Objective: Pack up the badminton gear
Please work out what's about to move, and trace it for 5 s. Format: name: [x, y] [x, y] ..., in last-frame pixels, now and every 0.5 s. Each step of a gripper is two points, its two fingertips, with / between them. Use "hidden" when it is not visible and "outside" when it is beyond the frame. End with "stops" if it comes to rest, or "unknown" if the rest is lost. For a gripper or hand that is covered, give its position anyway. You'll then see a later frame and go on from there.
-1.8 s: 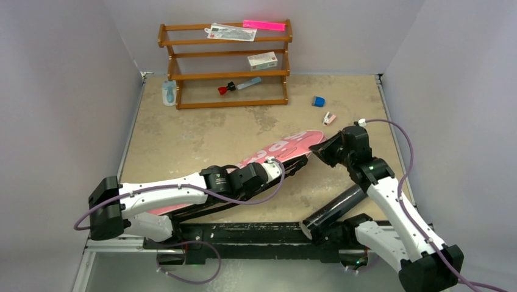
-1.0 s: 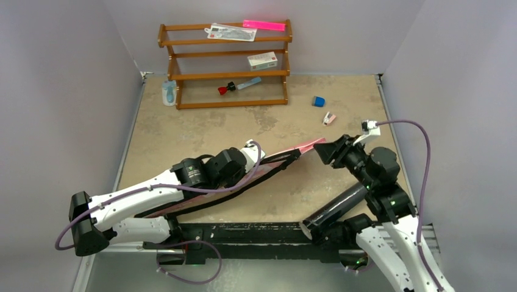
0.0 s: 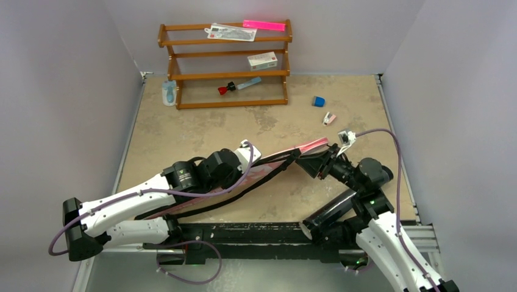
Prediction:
robot's right gripper: [296, 159]/[299, 157] [296, 160]/[299, 157] [297, 160]/[299, 158] [296, 158]/[298, 157] [297, 153]/[298, 153] [298, 155]/[298, 155] [296, 154]/[297, 154] [295, 152]/[295, 152] [294, 152]/[295, 152] [292, 153]/[292, 153] [283, 161]/[283, 161]

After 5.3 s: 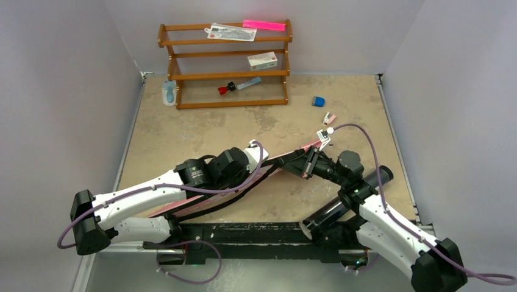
pink racket bag: [245, 177] [247, 177] [250, 178] [251, 179] [252, 179] [253, 179] [254, 178] [255, 174] stops
robot's left gripper: [243, 175]/[244, 176] [245, 175]/[246, 176] [249, 178]/[250, 179] [248, 179]/[250, 181] [245, 166]/[256, 178] [239, 181]/[248, 193] [236, 178]/[246, 189] [237, 183]/[243, 192] [237, 179]/[238, 180] [239, 178]/[240, 179] [244, 178]/[245, 180]
robot's right gripper: [279, 166]/[279, 166] [271, 172]/[271, 172] [255, 185]/[255, 185] [250, 187]/[250, 187] [265, 178]/[265, 178] [270, 173]/[270, 173] [275, 174]/[275, 174] [275, 174]/[275, 174] [274, 181]/[279, 176] [282, 164]/[302, 169] [290, 159]/[303, 172]

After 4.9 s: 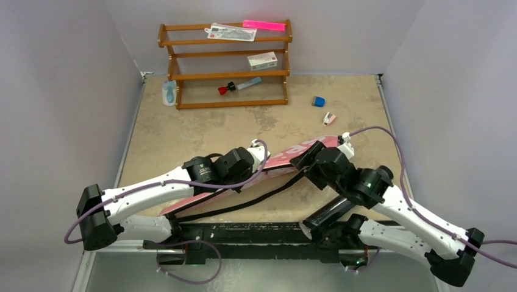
pink racket bag: [257, 171] [257, 172] [258, 173] [258, 172] [258, 172] [258, 171] [258, 170] [262, 166] [271, 159] [278, 151] [278, 152]
robot's left gripper: [243, 178]/[244, 179] [244, 179]/[245, 180] [243, 171]/[250, 177] [269, 176]/[279, 181] [258, 170]/[270, 169] [263, 167]/[268, 167] [270, 163]/[272, 163] [265, 163]/[267, 163] [243, 160]/[244, 160] [241, 159]/[246, 160] [261, 149]/[276, 154]
robot's right gripper: [292, 160]/[306, 173] [293, 158]/[300, 169] [299, 163]/[300, 164] [297, 155]/[297, 156] [296, 154]/[296, 155] [296, 153]/[296, 155] [296, 152]/[297, 153] [299, 150]/[299, 151] [312, 140]/[312, 141] [324, 126]/[324, 127] [315, 129]/[316, 130]

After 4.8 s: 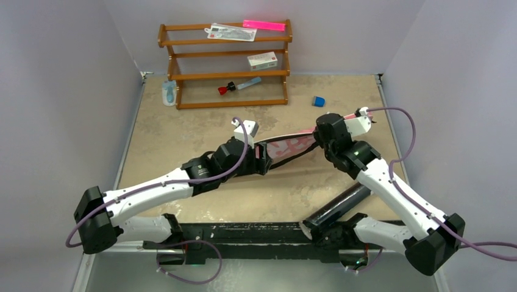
pink racket bag: [279, 151] [276, 154] [275, 155] [275, 155] [275, 154] [275, 154] [275, 154] [277, 153] [283, 151] [289, 146] [295, 141]
robot's left gripper: [255, 155]/[271, 160] [260, 142]/[274, 146] [254, 145]/[268, 150] [259, 162]/[270, 165] [261, 157]/[270, 159] [263, 155]/[269, 156] [262, 152]/[267, 152] [263, 149]/[265, 149] [260, 145]/[261, 145] [243, 144]/[244, 144] [215, 146]/[216, 146]
robot's right gripper: [318, 127]/[319, 128] [314, 130]/[315, 131] [313, 131]/[314, 132] [312, 131]/[313, 132] [311, 132]/[312, 133] [311, 132]/[312, 133] [311, 131]/[311, 132] [310, 131]/[311, 132] [316, 134]/[317, 135] [326, 128]/[326, 129] [340, 119]/[340, 120]

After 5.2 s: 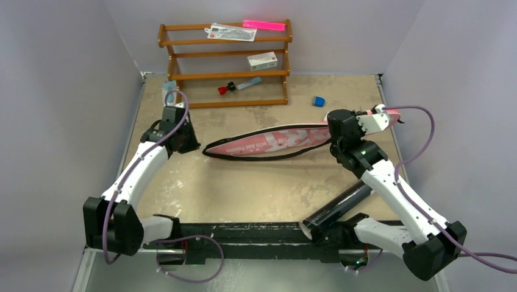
robot's left gripper: [198, 147]/[199, 147] [211, 143]/[222, 141] [214, 140]/[225, 139] [217, 142]/[227, 140] [220, 143]/[229, 140] [223, 144]/[230, 142] [226, 145]/[233, 143] [226, 141]/[231, 140] [227, 143]/[230, 143] [223, 142]/[224, 141] [208, 146]/[209, 146]

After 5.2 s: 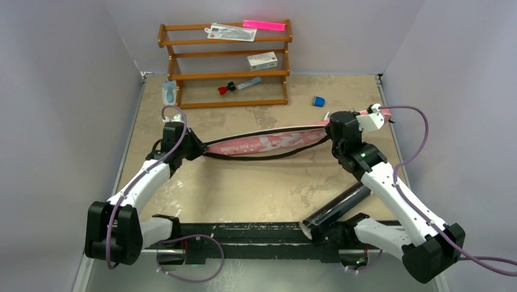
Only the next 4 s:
pink racket bag: [296, 139] [287, 137] [273, 134] [267, 138] stops
small blue block: [318, 102] [318, 102] [317, 100] [314, 95] stops
small pink and white stapler: [329, 119] hidden hidden hidden [325, 98] stops
robot's left gripper: [205, 148]/[206, 148] [190, 149]/[192, 148] [195, 144]/[199, 142] [207, 154]/[212, 152] [185, 144]/[204, 137] [187, 126]/[207, 126] [169, 140]/[192, 136] [171, 143]/[193, 142] [172, 134]/[195, 135]
robot's right gripper: [335, 119]/[336, 120] [333, 122]/[334, 123] [310, 111]/[311, 112] [292, 127]/[303, 135] [300, 122]/[321, 126] [313, 129]/[337, 127] [328, 137]/[352, 136] [332, 134]/[355, 135] [332, 134]/[355, 135]

